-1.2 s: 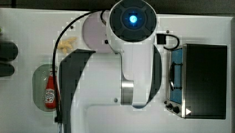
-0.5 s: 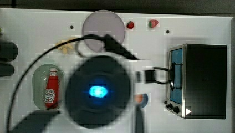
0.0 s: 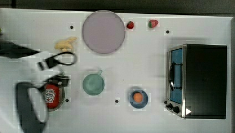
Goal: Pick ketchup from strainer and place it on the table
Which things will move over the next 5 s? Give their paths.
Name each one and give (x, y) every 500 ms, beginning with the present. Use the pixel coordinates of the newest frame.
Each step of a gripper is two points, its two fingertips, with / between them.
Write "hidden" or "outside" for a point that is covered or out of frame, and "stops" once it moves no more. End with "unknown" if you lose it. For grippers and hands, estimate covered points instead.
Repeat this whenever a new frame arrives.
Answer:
red ketchup bottle: (52, 89) (52, 89) (52, 89) (52, 89) (52, 89) (52, 88) (41, 89) (22, 88) (39, 70) hidden hidden
robot gripper: (46, 82)/(68, 82) (32, 90)/(51, 89) (29, 95)/(46, 95) (42, 95)/(57, 97) (45, 94)/(59, 97) (46, 93)/(58, 96) (33, 96)/(46, 99) (12, 98)/(30, 99) (28, 78)/(45, 82) (75, 56)/(93, 59) (110, 54)/(123, 61)

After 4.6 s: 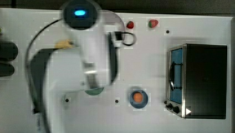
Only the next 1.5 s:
robot gripper: (90, 51)/(108, 53) (118, 56)/(129, 63) (135, 61)/(138, 73) (135, 66)/(136, 77)

